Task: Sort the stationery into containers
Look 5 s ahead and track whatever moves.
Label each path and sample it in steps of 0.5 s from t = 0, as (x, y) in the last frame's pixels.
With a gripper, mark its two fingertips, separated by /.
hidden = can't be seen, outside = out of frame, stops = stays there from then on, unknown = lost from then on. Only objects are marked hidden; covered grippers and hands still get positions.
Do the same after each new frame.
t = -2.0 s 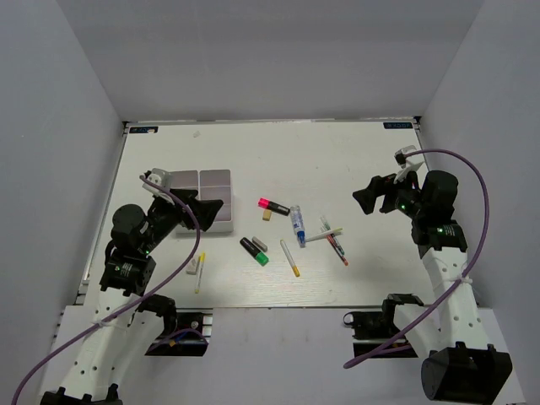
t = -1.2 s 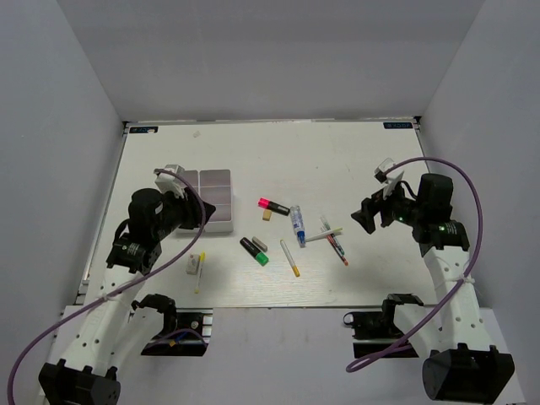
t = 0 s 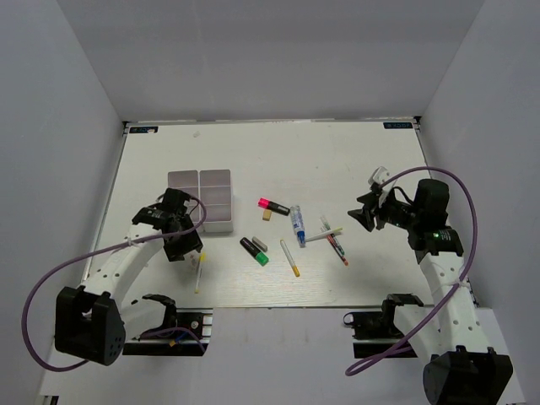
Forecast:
robot's left gripper: (183, 258)/(198, 251) (182, 264)/(198, 258) (184, 260)/(201, 255) (187, 261)/(201, 256) (187, 262)/(199, 257) (184, 262)/(197, 257) (186, 264)/(199, 259) (195, 262)/(204, 258) (203, 208)/(211, 205) (182, 176)/(189, 170) (177, 173)/(184, 166)
robot's right gripper: (348, 211)/(356, 199) (347, 216)/(355, 203) (347, 217)/(355, 205) (346, 219)/(353, 207) (346, 221)/(353, 208) (346, 222)/(354, 209) (346, 223)/(354, 210) (347, 224)/(354, 211) (349, 220)/(349, 220) stops

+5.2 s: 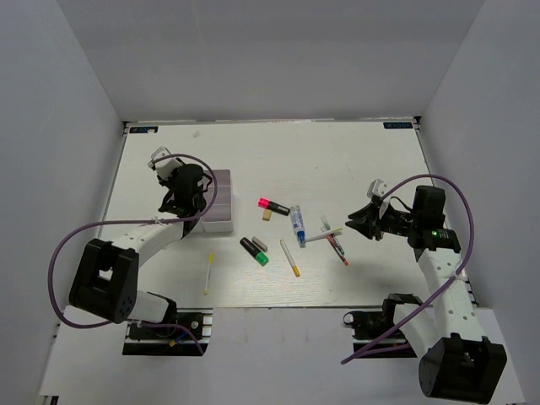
robot's left gripper: (178, 174)/(185, 168) (175, 175)/(193, 160) (210, 172)/(214, 171) (187, 208)/(210, 211) (178, 205)/(202, 208) (178, 206)/(202, 209) (178, 206)/(202, 209) (177, 206)/(201, 209) (176, 206)/(200, 208) (176, 205)/(200, 209) (221, 199)/(222, 199)
robot's right gripper: (345, 222)/(348, 216) (343, 226)/(349, 212) (325, 214)/(328, 206) (270, 234)/(275, 220) (255, 242)/(261, 229) (256, 242)/(259, 236) (259, 221)/(260, 219) (226, 172)/(226, 170) (216, 180)/(216, 178) (215, 188)/(216, 176) (269, 174)/(269, 174)

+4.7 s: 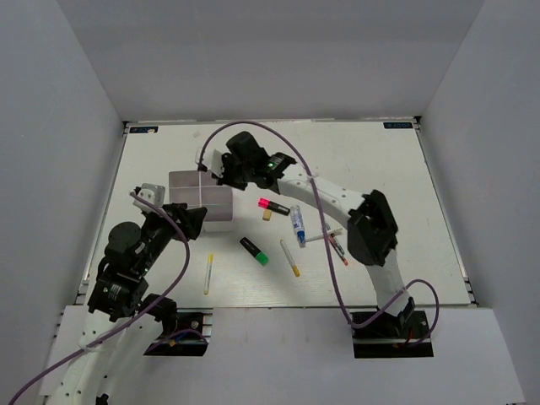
robot's left gripper: (187, 203)/(205, 208) (246, 194)/(252, 195) (268, 209)/(283, 213) (260, 210)/(277, 214) (265, 214)/(270, 215) (247, 176)/(253, 176) (218, 177)/(223, 174) (211, 175)/(216, 171) (209, 177)/(220, 167) (222, 174)/(229, 173) (193, 207)/(216, 209)
robot's right gripper: (226, 180)/(226, 180) (296, 188)/(310, 175) (328, 176)/(331, 175) (331, 182)/(336, 179) (332, 184)/(340, 178) (330, 194)/(338, 186) (331, 194)/(338, 186) (330, 197)/(339, 188) (329, 198)/(338, 188) (322, 200)/(329, 193) (292, 213)/(304, 202)

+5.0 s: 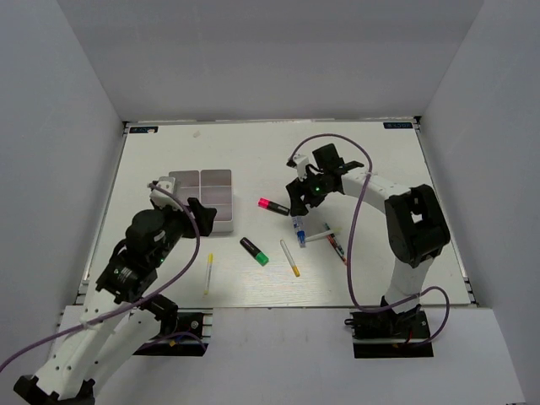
clear glue bottle with blue cap: (298, 225) (298, 225) (307, 222) (294, 212) (249, 178) (207, 182) (181, 188) (178, 193) (183, 191) (183, 198) (183, 201)
white pen with pale yellow tip: (324, 235) (324, 235) (343, 230) (354, 228) (354, 228) hidden (354, 228) stops
robot's left gripper: (192, 206)/(215, 209) (190, 208)/(213, 212) (190, 208)/(213, 212) (189, 208)/(212, 212) (179, 209)/(202, 213) (170, 209)/(194, 215) (167, 209)/(190, 217) (167, 209)/(191, 217) (167, 209)/(191, 217) (168, 209)/(192, 218) (171, 209)/(196, 217)
robot's right gripper: (291, 214)/(304, 203) (290, 218)/(303, 208) (296, 217)/(303, 212) (283, 203)/(287, 197) (238, 177)/(238, 168) (195, 185)/(193, 175) (171, 191)/(168, 181) (171, 197)/(167, 187) (177, 194)/(173, 185) (182, 200)/(176, 185) (189, 183)/(187, 169)

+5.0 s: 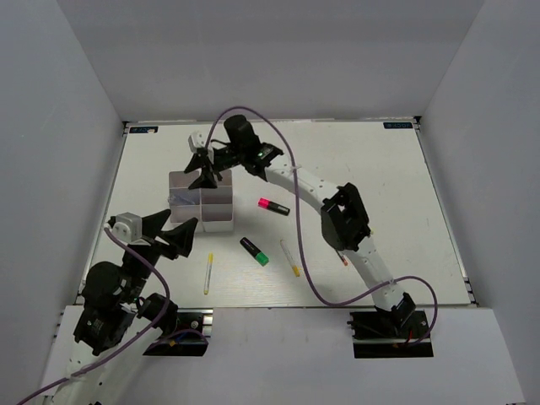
black highlighter with pink cap: (274, 207) (274, 207) (274, 207) (274, 207) (274, 207) (275, 207) (281, 206) (250, 176) (217, 190) (212, 198) (214, 195)
robot's left gripper: (171, 209)/(195, 217) (221, 213)/(223, 213) (217, 220)/(237, 225) (212, 216)/(233, 222) (212, 216)/(232, 222) (210, 216)/(231, 221) (210, 215)/(230, 221) (209, 215)/(229, 220) (203, 212)/(225, 218) stops
robot's right gripper: (188, 187)/(185, 172) (271, 166)/(276, 153) (282, 191)/(290, 174) (268, 200)/(274, 182) (267, 208)/(272, 191) (266, 212)/(270, 200) (276, 210)/(278, 204) (245, 180)/(246, 172) (211, 195)/(210, 188) (206, 202)/(203, 195) (209, 199)/(206, 192)

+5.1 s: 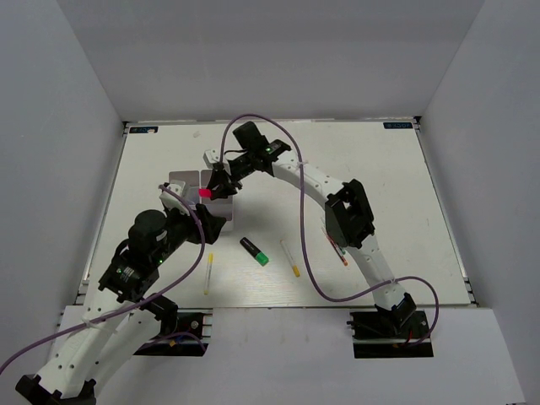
black highlighter with green cap: (254, 251) (254, 251) (254, 251) (254, 251) (254, 251) (254, 251) (255, 251) (256, 246) (252, 229) hidden hidden
robot's left gripper: (204, 212)/(225, 218) (204, 212)/(226, 218) (226, 215)/(227, 215) (244, 235)/(257, 232) (248, 250)/(265, 245) (243, 249)/(258, 243) (246, 246)/(257, 242) (256, 247)/(264, 246) (241, 208)/(249, 206) (212, 191)/(219, 186) (204, 181)/(210, 175)
robot's right gripper: (210, 198)/(207, 191) (214, 198)/(209, 187) (236, 168)/(236, 168) (296, 213)/(311, 197) (315, 198)/(333, 182) (323, 196)/(340, 181) (326, 197)/(342, 183) (329, 197)/(343, 184) (329, 199)/(340, 188) stops

